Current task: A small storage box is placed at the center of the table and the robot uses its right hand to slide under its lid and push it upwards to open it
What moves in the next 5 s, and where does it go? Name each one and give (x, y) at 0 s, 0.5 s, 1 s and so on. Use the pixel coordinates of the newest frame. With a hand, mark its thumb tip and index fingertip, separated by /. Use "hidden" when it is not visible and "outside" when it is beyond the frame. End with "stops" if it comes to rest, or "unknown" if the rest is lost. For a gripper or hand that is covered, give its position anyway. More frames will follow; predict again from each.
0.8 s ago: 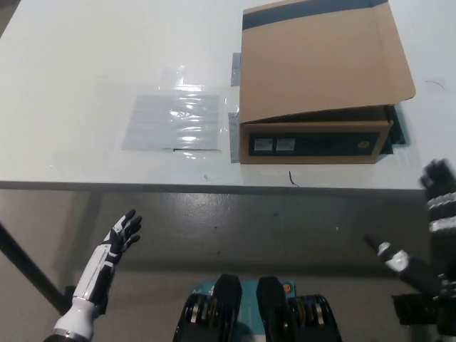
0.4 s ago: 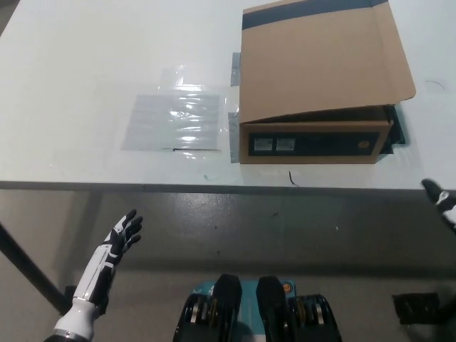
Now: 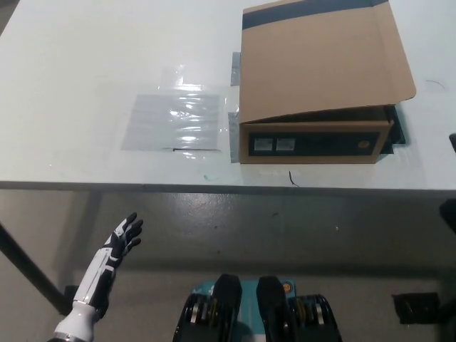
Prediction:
brown cardboard box with hinged lid: (321, 83) (321, 83) (321, 83) (321, 83) (321, 83) (319, 82) (317, 79) (314, 76) (311, 74) (308, 73) (256, 74)
left robot hand: (122, 237)/(135, 213) (125, 237)/(140, 212) (128, 237)/(142, 212) (128, 237)/(142, 212) (128, 237)/(142, 212) (128, 237)/(142, 212) (128, 237)/(142, 212) (128, 236)/(142, 212) (128, 235)/(143, 211) (129, 232)/(144, 208) (132, 233)/(147, 209)
right robot hand: (451, 136)/(455, 109) (455, 114)/(452, 97) (442, 91)/(439, 81) (427, 95)/(420, 87) (414, 97)/(404, 90) (403, 93)/(392, 87) (389, 84)/(378, 79) (383, 51)/(366, 55) (353, 26)/(339, 40) (281, 49)/(286, 47) (177, 63)/(193, 45)

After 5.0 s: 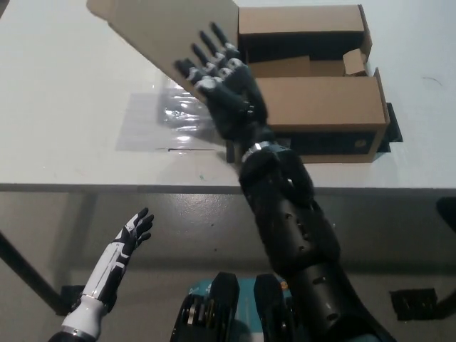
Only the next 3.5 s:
brown cardboard box with hinged lid: (256, 74) (235, 78) (235, 78) (234, 76) (234, 76) (239, 76) (234, 77) (234, 77)
left robot hand: (132, 233)/(147, 209) (133, 233)/(148, 209) (133, 234)/(149, 209) (134, 236)/(150, 212) stops
right robot hand: (177, 63)/(193, 45) (120, 130)/(151, 68) (113, 169)/(128, 96) (57, 142)/(61, 22) (85, 291)/(26, 145) (305, 291)/(306, 107) (401, 280)/(454, 149) (368, 272)/(422, 190)

